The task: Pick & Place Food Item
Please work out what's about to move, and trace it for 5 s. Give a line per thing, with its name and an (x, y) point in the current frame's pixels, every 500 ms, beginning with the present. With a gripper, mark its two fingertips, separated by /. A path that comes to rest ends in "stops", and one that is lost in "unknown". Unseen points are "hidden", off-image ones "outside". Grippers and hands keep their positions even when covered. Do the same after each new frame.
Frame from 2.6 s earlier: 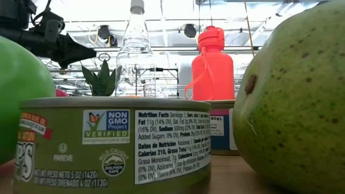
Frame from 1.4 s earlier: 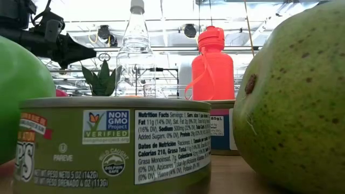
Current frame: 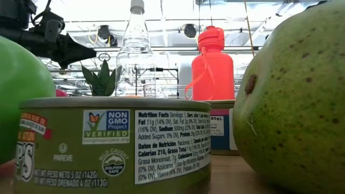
robot's left gripper: (97, 55)/(97, 54) (98, 47)/(98, 46) (97, 50)/(97, 48) (97, 51)/(97, 50) (97, 54)/(97, 52) stops
robot's right gripper: (267, 53)/(267, 53) (267, 51)/(267, 52) (267, 50)/(267, 50) (269, 32)/(269, 32) (272, 0)/(271, 1) outside (297, 1)/(297, 1) outside outside outside outside

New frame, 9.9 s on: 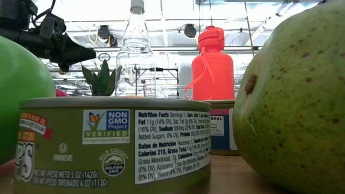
green water bottle: hidden (307, 5) (265, 11) (256, 31) (256, 53) (255, 76) (255, 89) hidden hidden hidden hidden
robot's right gripper: outside outside outside (250, 4)/(250, 6) (251, 30)/(251, 31) (248, 52)/(248, 53) (250, 64)/(251, 65) (249, 64)/(250, 65) (249, 56)/(250, 57) (250, 12)/(250, 18) outside

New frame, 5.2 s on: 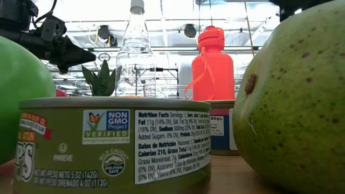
robot's left gripper: (97, 59)/(97, 57) (97, 59)/(97, 58) (96, 62)/(96, 60) (96, 62)/(96, 60) (95, 58)/(94, 56) (92, 38)/(91, 36) (92, 39)/(91, 36) (95, 32)/(93, 29) outside (131, 30)/(130, 23) (124, 92)/(131, 88)
robot's right gripper: (270, 5)/(270, 5) (268, 36)/(268, 36) (292, 37)/(292, 37) (297, 36)/(297, 36) (297, 35)/(297, 35) (280, 43)/(280, 43) (279, 44)/(279, 44) (279, 39)/(279, 39) stops

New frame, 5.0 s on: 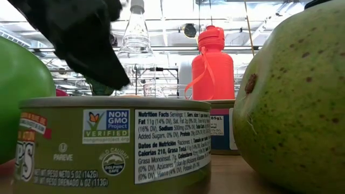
bunch of red grapes: hidden hidden hidden hidden hidden (99, 0) (98, 0) (104, 0) (127, 6) (150, 38) (174, 69)
robot's left gripper: (124, 92)/(131, 88) (125, 111)/(133, 112) (125, 110)/(125, 114) (123, 113)/(122, 114) (114, 32)/(111, 30) outside outside outside outside (161, 11)/(162, 10) (169, 57)/(170, 56)

